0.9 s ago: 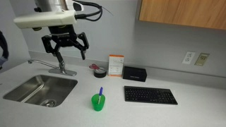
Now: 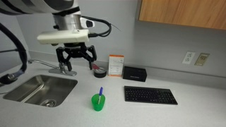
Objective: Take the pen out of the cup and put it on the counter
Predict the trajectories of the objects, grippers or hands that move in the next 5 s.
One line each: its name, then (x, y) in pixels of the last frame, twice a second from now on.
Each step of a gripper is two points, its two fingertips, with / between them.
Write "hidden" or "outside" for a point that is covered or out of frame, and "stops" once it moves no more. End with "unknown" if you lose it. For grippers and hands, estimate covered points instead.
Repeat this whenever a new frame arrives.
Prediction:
pen with blue cap: (100, 97) (100, 97) (100, 97) (100, 97) (100, 97) (99, 96) (98, 94) (97, 91) (86, 85) (83, 91) (85, 95)
gripper: (91, 68)/(71, 70) (102, 81)/(84, 80) (101, 80)/(84, 79) (105, 85)/(90, 83) (105, 96)/(92, 93) (101, 94)/(96, 93) (101, 90)/(99, 90) (101, 87)/(99, 86) (90, 75)/(88, 75) (83, 83)/(81, 83) (92, 89)/(90, 88)

